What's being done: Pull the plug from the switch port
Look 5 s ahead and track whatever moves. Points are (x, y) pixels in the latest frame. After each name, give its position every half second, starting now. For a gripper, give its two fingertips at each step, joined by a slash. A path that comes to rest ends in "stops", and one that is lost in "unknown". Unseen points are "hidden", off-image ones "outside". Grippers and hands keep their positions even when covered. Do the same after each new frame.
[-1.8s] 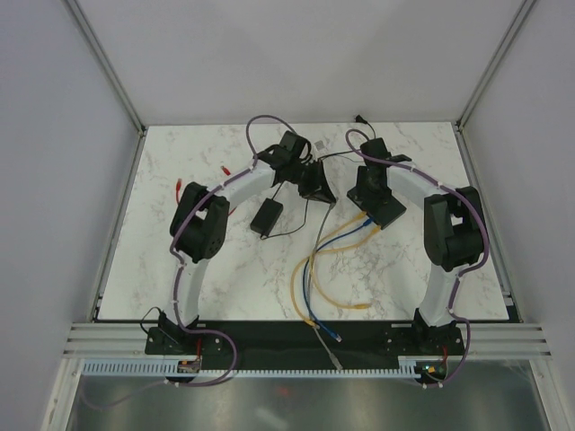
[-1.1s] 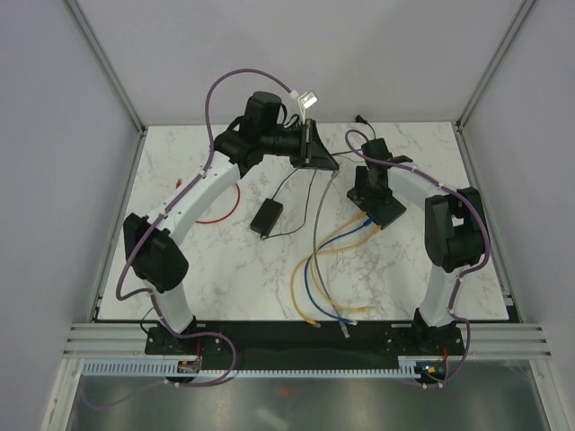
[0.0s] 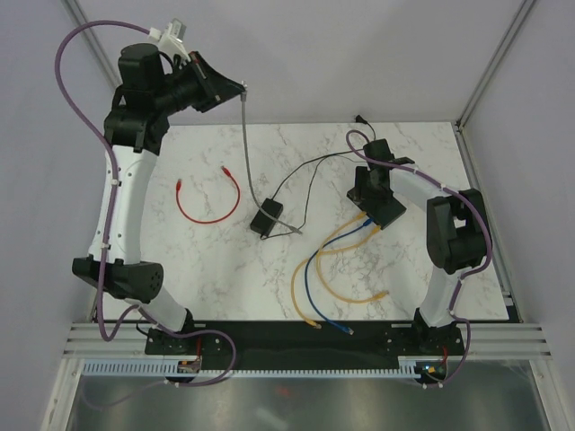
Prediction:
gray ethernet cable: (257, 175) (246, 151) (240, 178) (226, 205) (221, 216) (221, 219) (220, 228) (218, 233) stops
robot's left gripper: (243, 88)/(243, 87) (208, 68)/(208, 68) (184, 142)/(184, 142) (161, 165)/(161, 165) (159, 183)/(160, 183) (154, 184)/(162, 180) (179, 184)/(193, 175) (245, 219)/(255, 215) (306, 221)/(316, 217) (332, 216)/(342, 211) (350, 212)/(358, 209)
robot's right gripper: (358, 203)/(376, 205) (358, 203)/(376, 205) (358, 203)/(376, 205) (358, 203)/(376, 205) (357, 203)/(376, 205) (357, 205)/(376, 206) (357, 206)/(376, 208) (356, 206)/(376, 208) (356, 207)/(377, 208) (367, 205)/(386, 208) (374, 206)/(386, 207)

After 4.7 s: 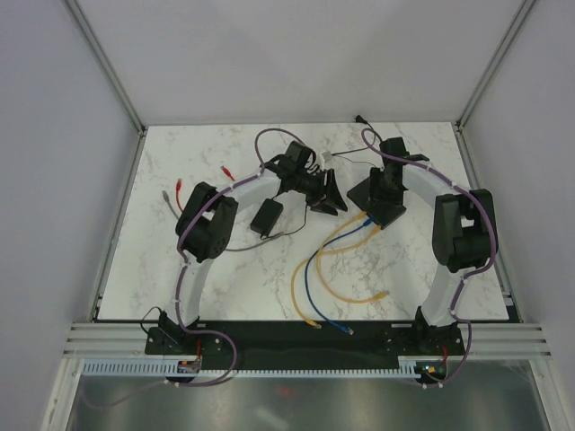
yellow ethernet cable: (341, 267) (341, 267) (341, 267) (341, 267) (343, 267) (344, 268) (344, 268) (344, 269) (345, 273) (339, 266) (313, 236)
robot's left gripper: (338, 213)/(347, 210) (352, 215)/(360, 212) (356, 210)/(366, 207) (361, 214)/(368, 213) (362, 214)/(366, 212) (362, 214)/(366, 212) (363, 214)/(365, 213) (362, 215)/(364, 214) (354, 218)/(355, 218) (347, 207)/(347, 207) (326, 182)/(326, 182)

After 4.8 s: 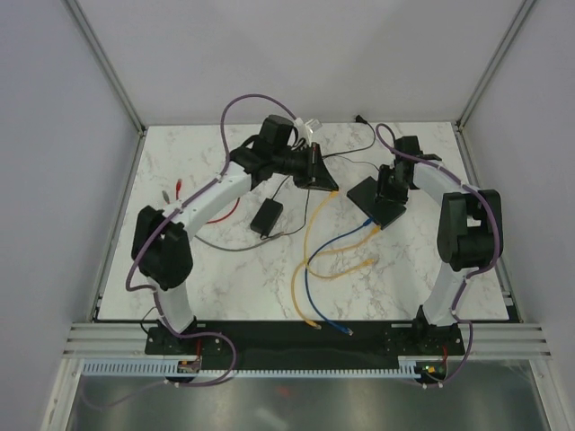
yellow ethernet cable: (326, 246) (287, 216) (245, 183) (232, 216) (227, 229) (207, 227) (205, 232) stops
robot's left gripper: (336, 188)/(336, 188) (293, 149)/(293, 149) (239, 126)/(240, 125) (213, 169)/(214, 169) (192, 187)/(192, 187) (174, 176)/(174, 176) (161, 181)/(180, 168) (248, 176)/(261, 170) (338, 213)/(349, 209) (359, 215)/(368, 213) (362, 215)/(369, 213)
robot's right gripper: (375, 203)/(387, 206) (374, 203)/(386, 206) (374, 204)/(386, 206) (372, 207)/(385, 208) (367, 217)/(381, 218) (370, 225)/(386, 226) (370, 224)/(387, 226) (377, 220)/(394, 224) (387, 215)/(403, 220) (387, 213)/(400, 219) (388, 213)/(397, 217)

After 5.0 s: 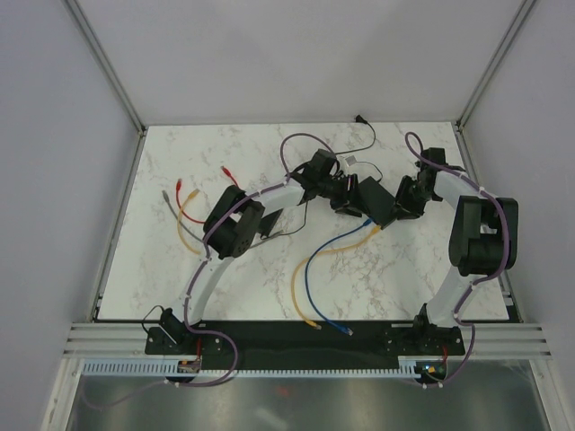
robot's left gripper: (362, 215)/(369, 213) (363, 220)/(370, 218) (365, 219)/(374, 216) (368, 219)/(375, 217) (369, 220)/(375, 219) (369, 221)/(373, 220) (369, 221)/(371, 220) (369, 221)/(371, 221) (368, 222)/(370, 222) (368, 222)/(369, 222) (364, 224)/(365, 224)

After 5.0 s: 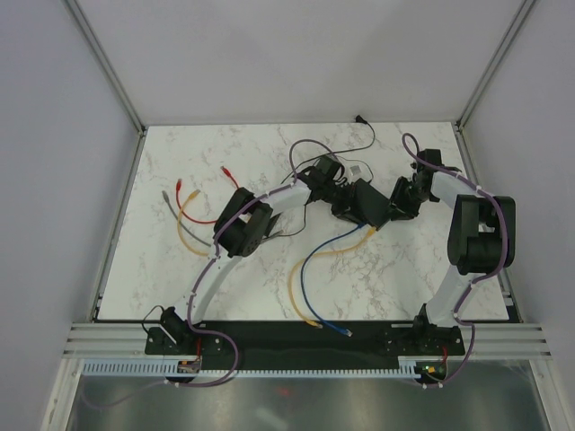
blue ethernet cable: (322, 277) (318, 283) (317, 283) (302, 262) (262, 237) (235, 236) (214, 240) (205, 240) stops
robot's left gripper: (364, 224)/(365, 224) (359, 230)/(360, 230) (355, 227)/(356, 227) (343, 195)/(343, 195) (262, 165)/(263, 164) (206, 167)/(206, 167) (193, 175)/(194, 175) (183, 174)/(190, 169) (211, 174)/(225, 166) (321, 201)/(330, 199) (355, 220)/(362, 219)

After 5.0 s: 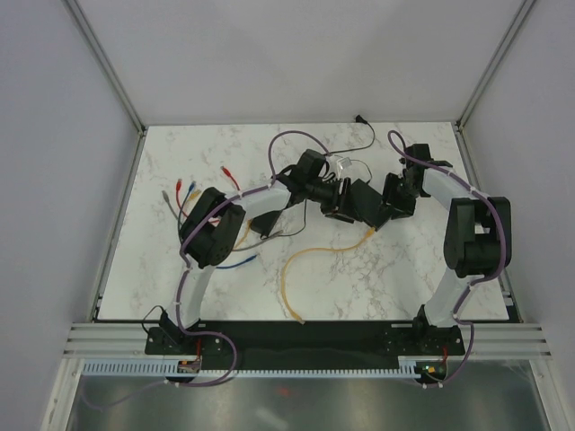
yellow ethernet cable: (310, 266) (310, 266) (309, 266) (309, 266) (309, 266) (309, 267) (308, 271) (303, 270) (275, 253) (231, 235) (202, 227)
robot's left gripper: (354, 220)/(361, 219) (364, 227)/(370, 226) (363, 229)/(370, 229) (366, 227)/(371, 226) (367, 228)/(371, 227) (369, 228)/(370, 227) (367, 230)/(369, 230) (360, 239)/(361, 239) (324, 188)/(324, 188) (241, 161)/(241, 161) (206, 170)/(206, 169)

